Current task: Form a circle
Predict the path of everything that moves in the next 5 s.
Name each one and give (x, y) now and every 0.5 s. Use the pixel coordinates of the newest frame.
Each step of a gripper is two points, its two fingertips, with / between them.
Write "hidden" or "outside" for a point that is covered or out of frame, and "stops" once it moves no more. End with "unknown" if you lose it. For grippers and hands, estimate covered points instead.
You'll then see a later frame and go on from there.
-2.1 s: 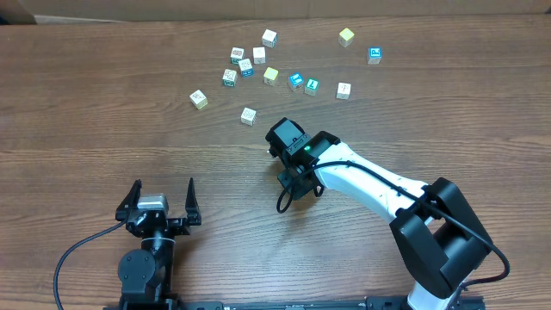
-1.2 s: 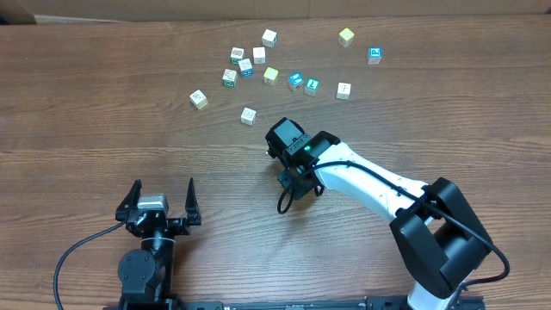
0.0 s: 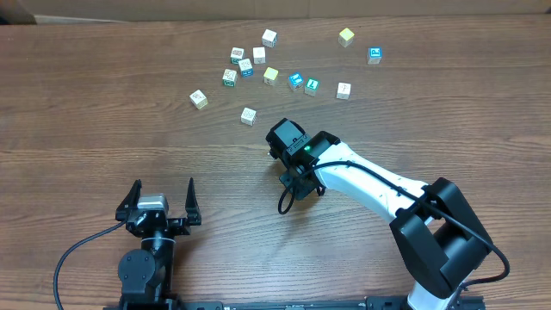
robot's right gripper: (299, 187)/(309, 179) (297, 188)/(306, 180) (298, 188)/(306, 181) (298, 187)/(307, 181) (298, 187)/(310, 178) (284, 180)/(306, 163) (253, 100)/(288, 79) (273, 53)/(321, 39) (326, 42)/(370, 47) (306, 49)/(348, 54) (307, 63)/(346, 68)

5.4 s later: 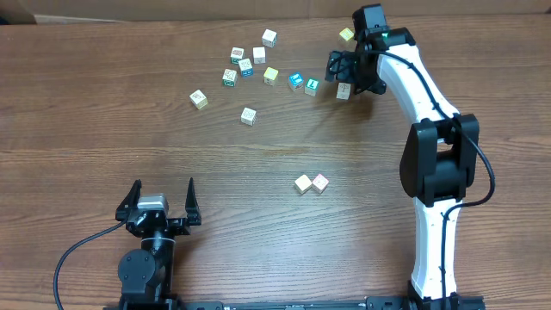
white block with umbrella symbol: (343, 90) (343, 91) (348, 96) (351, 102) (351, 103) (352, 103) (352, 104) (345, 111) (333, 126) (322, 141) (329, 145)
robot's right gripper: (329, 76)/(364, 85) (337, 78)/(359, 84) (343, 90)/(355, 93) (350, 106)/(363, 108) (342, 94)/(370, 97) (346, 95)/(365, 92) (348, 99)/(360, 96) (342, 101)/(350, 99) (338, 117)/(345, 116) (319, 139)/(326, 138) (326, 143)/(334, 141)

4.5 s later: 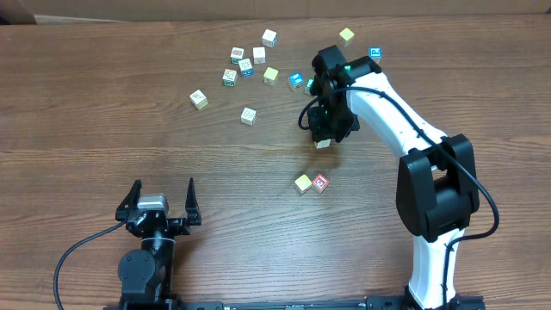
white block with umbrella symbol: (322, 141) (329, 145) (334, 142) (332, 146) (329, 150) (325, 156) (325, 159) (324, 160) (327, 166) stops
robot's right gripper: (319, 139)/(326, 138) (326, 143)/(334, 141) (330, 141)/(339, 139) (327, 140)/(338, 139) (326, 145)/(335, 144) (318, 152)/(327, 151) (322, 155)/(331, 153) (317, 153)/(327, 150) (315, 159)/(334, 155) (314, 149)/(336, 145) (352, 150)/(358, 151)

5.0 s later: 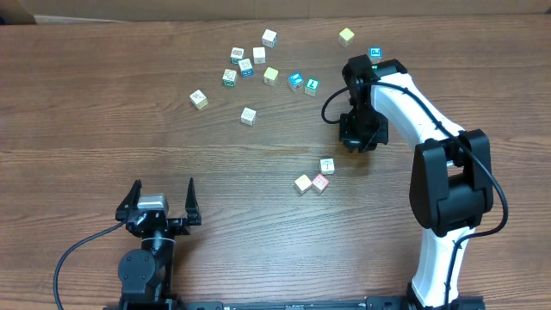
robot's left gripper: (141, 183)/(187, 182) (141, 183)/(187, 182) (141, 183)/(187, 182) (141, 183)/(187, 182) (141, 183)/(187, 182) (141, 183)/(187, 182) (141, 183)/(187, 182) (139, 180)/(186, 179) (121, 164)/(179, 168) (135, 86)/(191, 93) (187, 80)/(224, 77)
robot's right gripper: (352, 150)/(358, 151) (346, 158)/(346, 158) (338, 162)/(338, 162) (337, 163)/(337, 163) (336, 162)/(336, 162) (337, 160)/(338, 160) (374, 119)/(400, 125) (397, 105)/(432, 119) stops

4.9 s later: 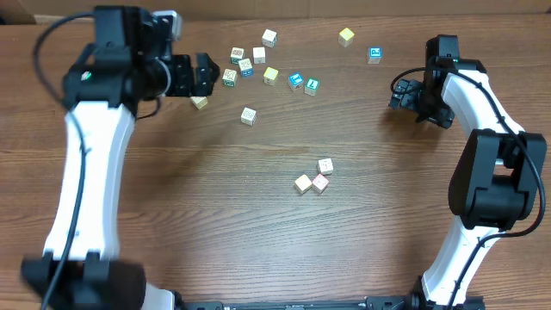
white patterned block: (248, 116) (248, 116) (248, 116) (248, 116) (248, 116) (251, 118) (259, 121) (258, 120) (255, 117) (252, 116) (250, 116)
robot's left gripper: (171, 72)/(214, 70) (227, 107)/(244, 105) (234, 107)/(256, 111) (238, 109)/(254, 113) (240, 110)/(254, 113) (246, 110)/(254, 112) (256, 112)/(260, 113) (249, 113)/(254, 114) (244, 111)/(249, 112) (239, 110)/(245, 111) (231, 111)/(246, 114)

